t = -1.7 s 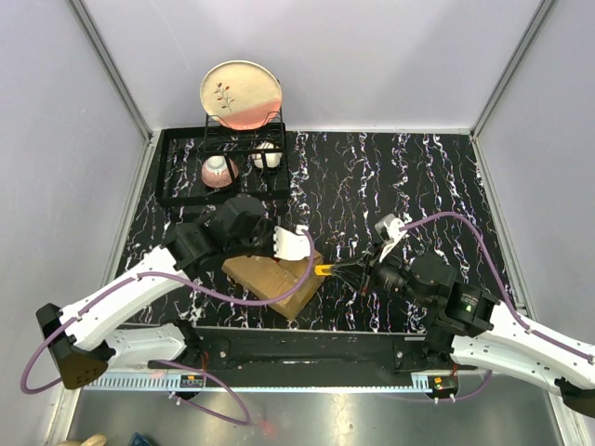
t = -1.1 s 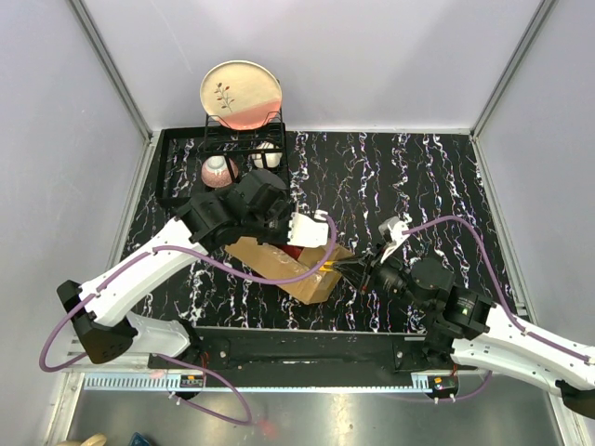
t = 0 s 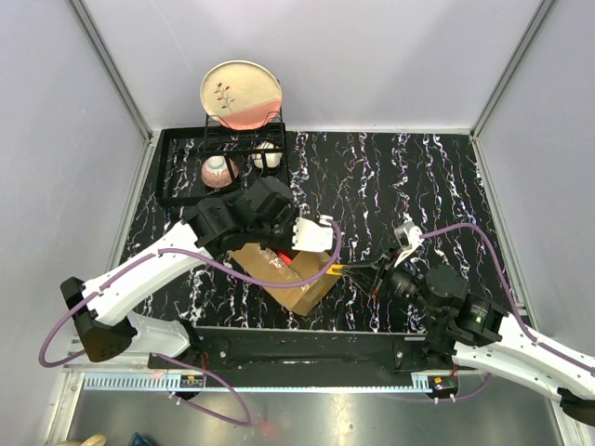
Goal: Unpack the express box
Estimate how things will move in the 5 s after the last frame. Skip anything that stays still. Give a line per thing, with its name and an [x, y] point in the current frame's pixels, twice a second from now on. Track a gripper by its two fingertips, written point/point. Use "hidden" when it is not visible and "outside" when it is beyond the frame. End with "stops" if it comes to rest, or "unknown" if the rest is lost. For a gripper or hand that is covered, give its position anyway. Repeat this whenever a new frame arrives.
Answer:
brown cardboard box: [283, 269] [279, 271] [277, 272] [276, 273] [274, 276] [274, 278] [275, 276] [275, 275] [273, 276] [270, 278] [267, 279]
yellow utility knife: [356, 270] [358, 276] [360, 279] [358, 280] [352, 283] [345, 284] [347, 282] stops
robot's left gripper: [291, 232]/[291, 232] [289, 233]/[289, 233] [290, 233]/[290, 233] [290, 234]/[290, 234] [290, 231]/[290, 235] [294, 207]/[295, 245] [265, 226]/[260, 269] [287, 251]/[268, 284] [287, 257]/[267, 288] [284, 261]/[265, 292] [276, 278]/[263, 299]
robot's right gripper: [343, 267]/[345, 265] [357, 266]/[359, 265] [353, 272]/[354, 271] [350, 273]/[352, 272] [346, 279]/[347, 278] [339, 278]/[340, 278] [339, 275]/[341, 275] stops

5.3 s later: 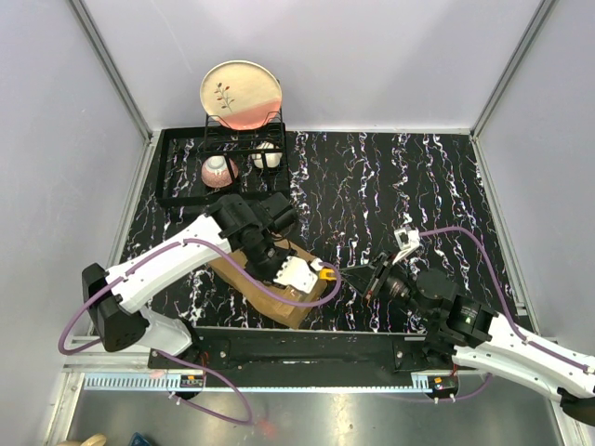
brown cardboard box: [270, 278] [272, 276] [278, 273] [280, 269] [280, 269] [282, 268] [275, 255] [270, 260] [269, 272] stops
yellow utility knife: [347, 277] [346, 278] [344, 281] [337, 279] [332, 279] [330, 288] [335, 297] [341, 298] [340, 298] [337, 294] [332, 270]
robot's left gripper: [274, 278]/[270, 285] [276, 274]/[273, 282] [282, 267]/[281, 272] [281, 263]/[281, 267] [275, 264]/[275, 267] [276, 264]/[276, 266] [289, 239]/[289, 241] [285, 245]/[285, 245] [279, 256]/[279, 256] [284, 263]/[282, 273] [266, 276]/[263, 289]
robot's right gripper: [339, 270]/[340, 270] [332, 276]/[333, 275] [336, 277]/[337, 277] [333, 275]/[334, 275] [319, 274]/[320, 274] [324, 284]/[324, 284] [332, 300]/[333, 299] [342, 298]/[343, 297] [338, 300]/[339, 299] [335, 295]/[336, 294] [328, 269]/[330, 268]

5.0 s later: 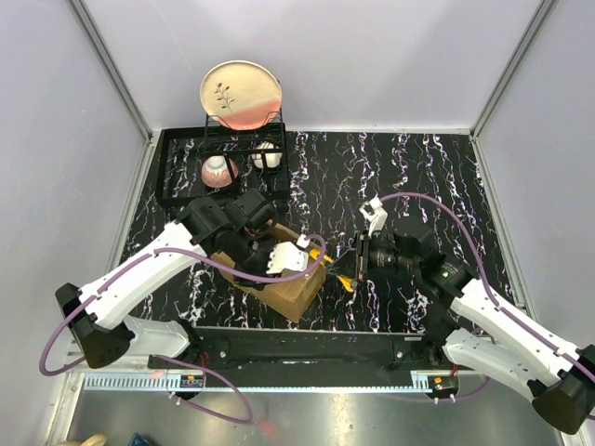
brown cardboard box: [271, 271] [273, 269] [273, 267] [273, 267] [273, 267] [274, 266] [275, 264] [276, 263] [280, 260] stops
yellow utility knife: [332, 269] [330, 261] [336, 260] [339, 276] [330, 284] [332, 266] [328, 252] [328, 245] [331, 248] [331, 252] [337, 266]
robot's left gripper: [266, 276]/[263, 289] [268, 259]/[258, 295] [277, 253]/[266, 287] [279, 247]/[269, 281] [277, 237]/[270, 271] [277, 242]/[269, 276] [282, 250]/[272, 283] [288, 257]/[274, 287] [288, 258]/[276, 279] [283, 266]/[280, 271] [288, 254]/[274, 285]
robot's right gripper: [328, 268]/[330, 268] [325, 260]/[327, 259] [329, 258]/[330, 258] [330, 269]/[331, 268] [327, 287]/[328, 287] [325, 259]/[326, 259] [323, 244]/[324, 244] [324, 245]/[325, 245] [327, 246]/[328, 246] [328, 251]/[329, 251] [329, 265]/[331, 264]

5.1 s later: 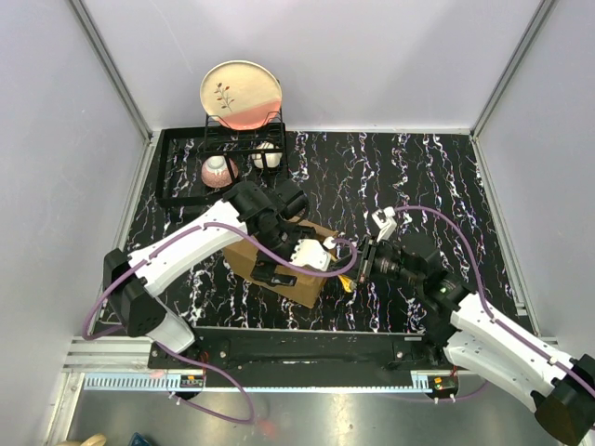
brown cardboard box: [280, 259] [277, 261] [277, 260] [279, 259] [282, 258] [283, 262] [284, 264] [284, 265] [277, 268] [272, 278] [271, 295]
yellow utility knife: [337, 269] [345, 280] [347, 282] [348, 284] [349, 286] [352, 287] [353, 288] [354, 289] [351, 288] [349, 289] [346, 294]
robot's left gripper: [288, 254]/[274, 285] [293, 247]/[286, 266] [293, 257]/[293, 258] [293, 251]/[293, 251] [296, 251]/[296, 251] [295, 256]/[295, 256] [296, 260]/[296, 260] [296, 260]/[296, 260] [297, 265]/[297, 265] [297, 274]/[297, 274] [300, 295]/[300, 295]
robot's right gripper: [330, 267]/[331, 266] [341, 278]/[343, 278] [343, 282]/[345, 282] [345, 285]/[347, 285] [346, 286]/[348, 285] [349, 288]/[350, 287] [349, 287]/[350, 286] [350, 289]/[352, 288] [348, 287]/[350, 287] [343, 288]/[344, 287] [336, 295]/[337, 294]

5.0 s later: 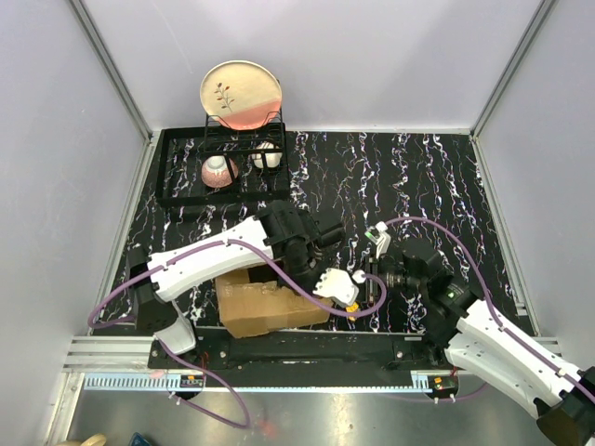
brown cardboard box: [271, 295] [280, 296] [277, 276] [281, 273] [287, 271] [293, 275] stops
yellow utility knife: [346, 295] [343, 293] [350, 316] [351, 319] [352, 317] [352, 316] [353, 324] [356, 330] stops
robot's left gripper: [300, 295]/[300, 295] [294, 300]/[294, 300] [279, 288]/[279, 288] [285, 281]/[285, 281] [289, 279]/[289, 279] [291, 285]/[291, 285] stops
robot's right gripper: [336, 294]/[337, 294] [338, 296]/[339, 295] [347, 320]/[347, 319] [343, 320]/[344, 319] [345, 316]/[346, 316] [346, 316]/[347, 315] [346, 327]/[347, 327] [347, 333]/[348, 333] stops

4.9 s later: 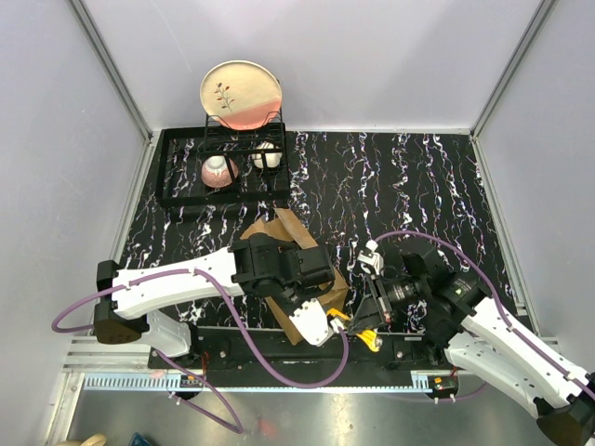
brown cardboard box: [294, 276] [296, 275] [297, 276] [295, 277] [295, 277] [296, 278] [306, 278] [307, 273] [302, 270] [291, 263] [270, 255]
yellow utility knife: [355, 330] [356, 329] [361, 332] [360, 331] [356, 328] [352, 328] [354, 334] [359, 335] [363, 332] [366, 317] [370, 285]
robot's left gripper: [291, 286]/[291, 286] [294, 281]/[294, 281] [294, 283]/[294, 283] [293, 285]/[293, 285] [292, 287]/[292, 287] [292, 288]/[292, 288] [295, 289]/[295, 289] [297, 285]/[297, 285] [304, 279]/[304, 279] [295, 270]/[295, 270] [277, 261]/[277, 261]
robot's right gripper: [349, 331]/[350, 331] [350, 330]/[351, 330] [354, 332]/[355, 332] [354, 331]/[355, 332] [350, 328]/[351, 328] [345, 328]/[346, 328] [347, 336]/[347, 337] [350, 338]/[350, 339] [347, 330]/[348, 330] [352, 318]/[353, 318] [367, 284]/[369, 285]

